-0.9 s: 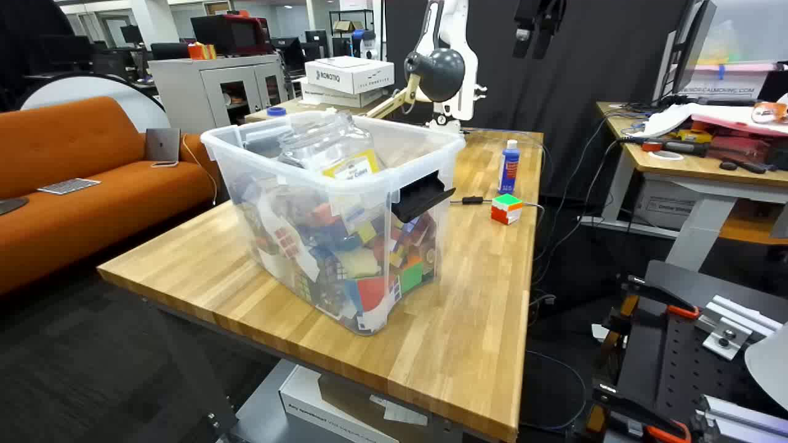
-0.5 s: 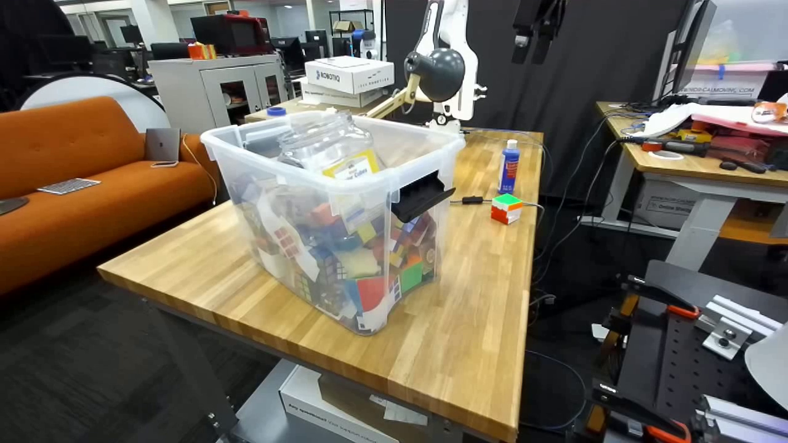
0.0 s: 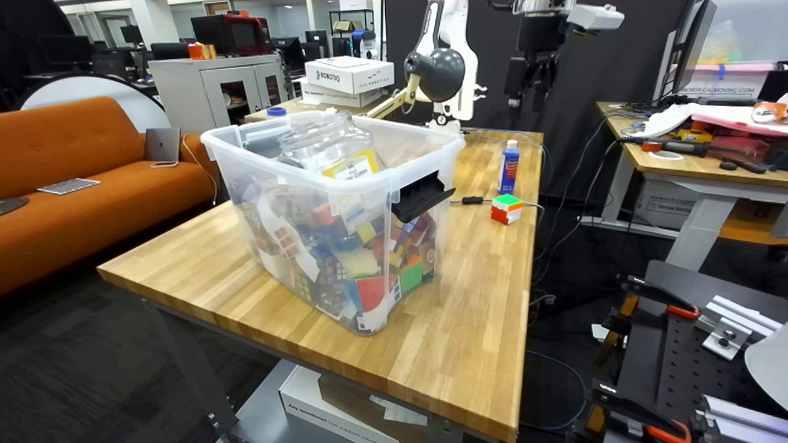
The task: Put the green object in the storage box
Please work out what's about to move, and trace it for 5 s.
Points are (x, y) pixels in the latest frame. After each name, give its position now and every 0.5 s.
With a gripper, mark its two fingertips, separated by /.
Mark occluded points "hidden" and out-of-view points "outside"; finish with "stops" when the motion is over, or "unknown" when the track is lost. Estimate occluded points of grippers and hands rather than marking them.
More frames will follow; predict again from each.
Rubik's cube with green top: (506, 209) (506, 209) (506, 209) (506, 209) (506, 209) (506, 209) (506, 209) (507, 208) (508, 207) (506, 203) (502, 177)
gripper: (535, 110)/(515, 118) (539, 126)/(519, 134) (538, 130)/(517, 138) (532, 156)/(510, 165) (520, 177)/(500, 188) (519, 176)/(499, 187) (522, 192)/(501, 203) (512, 198)/(492, 209) (510, 197)/(496, 205) (508, 195)/(494, 202) (501, 163)/(488, 170)

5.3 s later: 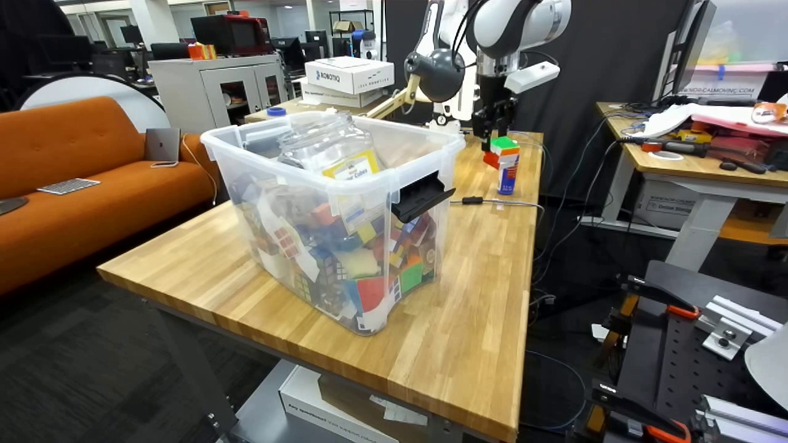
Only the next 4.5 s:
Rubik's cube with green top: (501, 154) (474, 107) (430, 92) (393, 100) hidden hidden hidden hidden hidden hidden
gripper: (501, 142)/(487, 150) (474, 90)/(459, 99) (426, 73)/(412, 85) (385, 80)/(373, 97) (398, 133)/(388, 152) (402, 129)/(389, 153) (406, 108)/(389, 132) (442, 85)/(420, 104) (514, 109)/(487, 123) (518, 109)/(491, 123)

